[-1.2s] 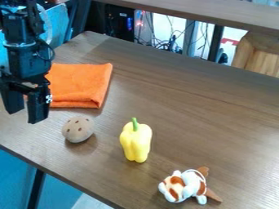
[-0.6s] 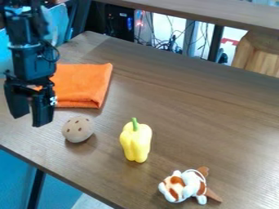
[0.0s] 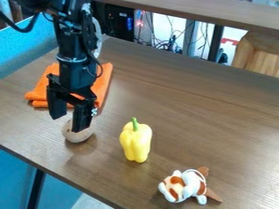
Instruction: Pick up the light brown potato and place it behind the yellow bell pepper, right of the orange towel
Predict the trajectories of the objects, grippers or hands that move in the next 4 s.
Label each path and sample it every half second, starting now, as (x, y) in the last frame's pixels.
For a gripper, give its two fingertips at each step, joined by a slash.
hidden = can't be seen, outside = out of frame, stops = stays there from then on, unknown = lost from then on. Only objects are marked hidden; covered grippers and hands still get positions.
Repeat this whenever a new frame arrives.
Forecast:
light brown potato: (78, 129) (78, 129) (80, 129) (81, 126) (102, 104) (131, 85) (154, 93) (155, 99) (155, 101)
black robot gripper: (59, 116)/(80, 130) (60, 119)/(82, 132) (67, 123)/(84, 132) (69, 122)/(81, 128) (90, 101)/(101, 106) (119, 83)/(129, 87) (143, 90)/(154, 94) (141, 95)/(157, 102) (132, 94)/(154, 103)

